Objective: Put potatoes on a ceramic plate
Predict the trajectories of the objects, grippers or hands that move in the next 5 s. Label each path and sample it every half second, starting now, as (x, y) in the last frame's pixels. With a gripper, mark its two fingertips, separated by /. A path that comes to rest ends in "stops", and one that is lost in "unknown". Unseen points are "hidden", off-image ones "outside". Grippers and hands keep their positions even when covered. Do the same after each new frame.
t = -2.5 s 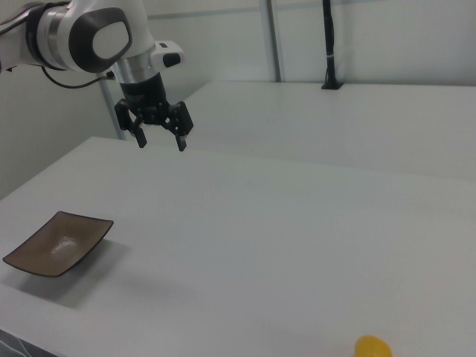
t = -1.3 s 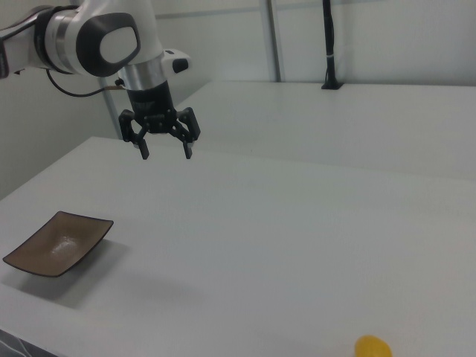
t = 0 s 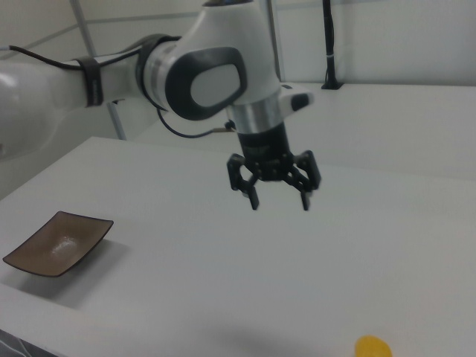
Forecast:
yellow potato: (373, 353) (373, 353) (373, 353) (373, 353) (373, 353) (372, 352) (367, 347) (359, 339) (296, 271) (232, 219) (167, 207)
black robot gripper: (255, 208)/(306, 209) (289, 256)/(342, 254) (322, 304)/(378, 298) (338, 340)/(393, 331) (342, 354)/(396, 348) (343, 356)/(395, 356) (345, 356)/(389, 352) (343, 351)/(381, 343) (280, 279)/(316, 275) (217, 224)/(251, 223) (153, 209)/(185, 211)

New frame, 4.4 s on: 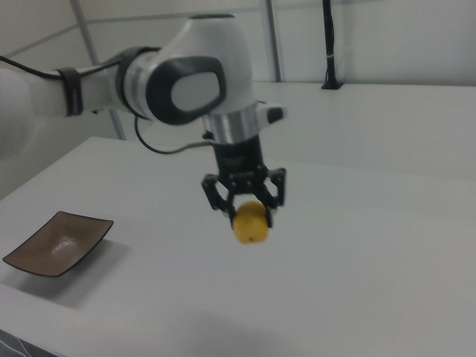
yellow potato: (251, 222) (185, 211) (120, 199) (64, 192) (63, 211) (62, 230) (61, 240) stops
black robot gripper: (234, 228)/(270, 226) (171, 213)/(203, 214) (108, 199)/(137, 203) (54, 190)/(80, 196) (54, 209)/(77, 215) (53, 228)/(74, 234) (60, 226)/(81, 232) (75, 201)/(99, 208) (98, 178)/(123, 186) (133, 159)/(159, 170) (144, 154)/(174, 163)

